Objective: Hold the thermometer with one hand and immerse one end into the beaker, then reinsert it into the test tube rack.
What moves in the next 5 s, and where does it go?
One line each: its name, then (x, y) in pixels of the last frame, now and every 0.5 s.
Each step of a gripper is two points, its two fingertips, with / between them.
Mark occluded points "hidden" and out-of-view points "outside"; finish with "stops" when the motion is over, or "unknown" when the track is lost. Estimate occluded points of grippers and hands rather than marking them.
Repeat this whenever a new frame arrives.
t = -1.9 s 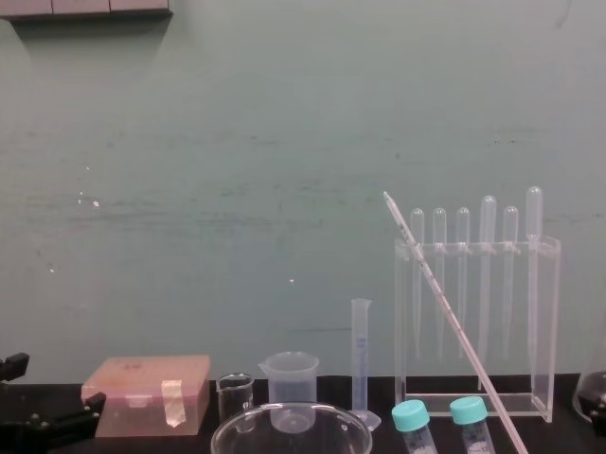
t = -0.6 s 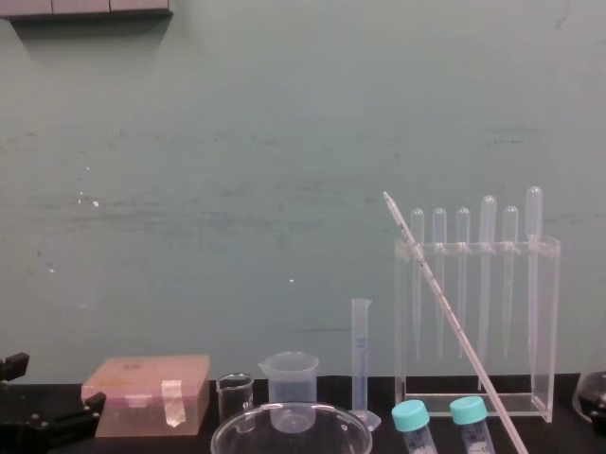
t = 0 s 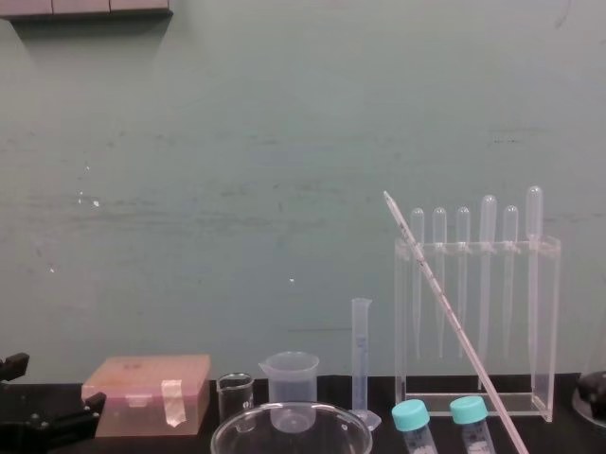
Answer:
glass thermometer: (462, 338) (462, 338) (462, 338) (462, 338) (462, 338) (462, 338) (462, 337) (465, 328) (492, 282) (499, 218) (350, 172)
right black gripper: (580, 388)/(604, 367) (534, 297)/(586, 285) (451, 285)/(498, 271) (398, 279)/(442, 264) (389, 282)/(434, 267) (384, 284)/(427, 270) (398, 280)/(408, 274) (407, 263)/(411, 260) (432, 185)/(437, 184) (463, 93)/(467, 90) (323, 26)/(328, 26)

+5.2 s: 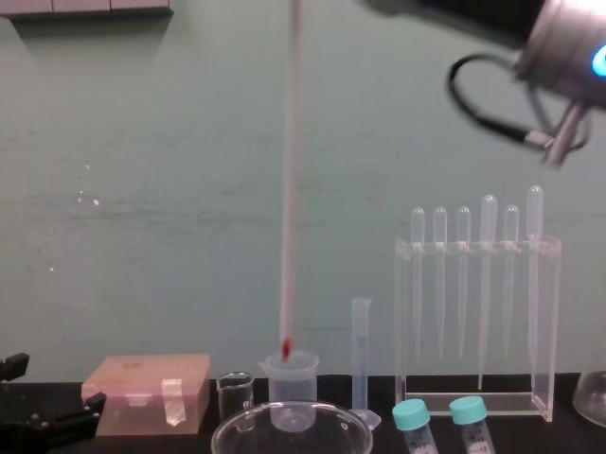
glass thermometer: (291, 154) (250, 244) (259, 294) (259, 300) (261, 298) (264, 297) stops
right black gripper: (267, 0)/(272, 0) (205, 145)/(210, 143) (215, 223)/(221, 220) (216, 234)/(222, 231) (219, 233)/(224, 229) stops

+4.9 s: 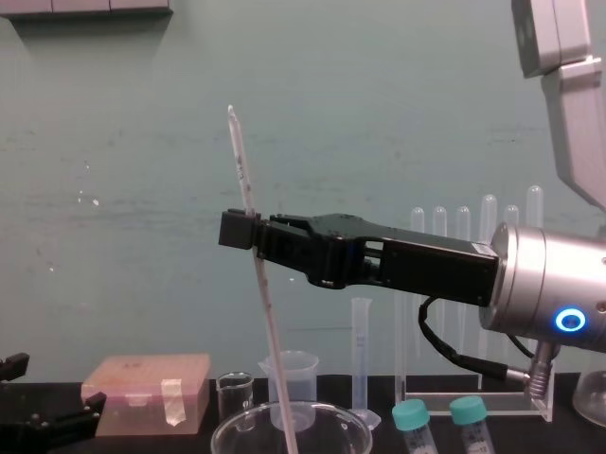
glass thermometer: (265, 294) (263, 295) (261, 295) (261, 294) (262, 285) (303, 149) (399, 125) (532, 174) (553, 226) (529, 261) (520, 286)
right black gripper: (222, 229)/(227, 225) (220, 229)/(225, 226) (218, 230)/(223, 226) (218, 230)/(223, 226) (219, 215)/(224, 211) outside outside (520, 38)/(525, 36) (511, 107)/(515, 106) (488, 154)/(493, 152) (478, 194)/(484, 192)

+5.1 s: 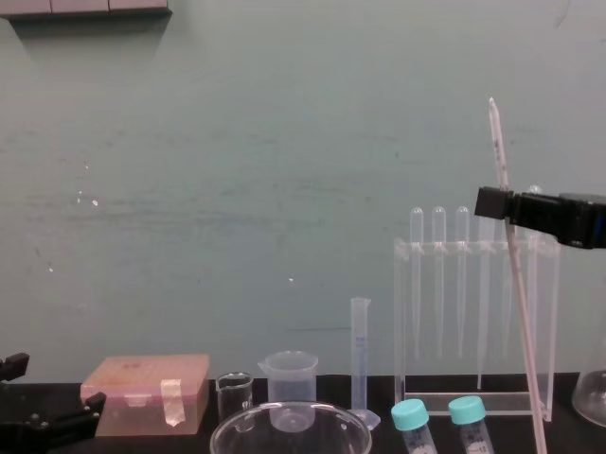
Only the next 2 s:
glass thermometer: (520, 290) (514, 308) (498, 318) (481, 328) (465, 338)
right black gripper: (477, 202)/(483, 200) (472, 236)/(477, 233) (483, 237)/(505, 230) (495, 237)/(533, 228) (507, 237)/(561, 225)

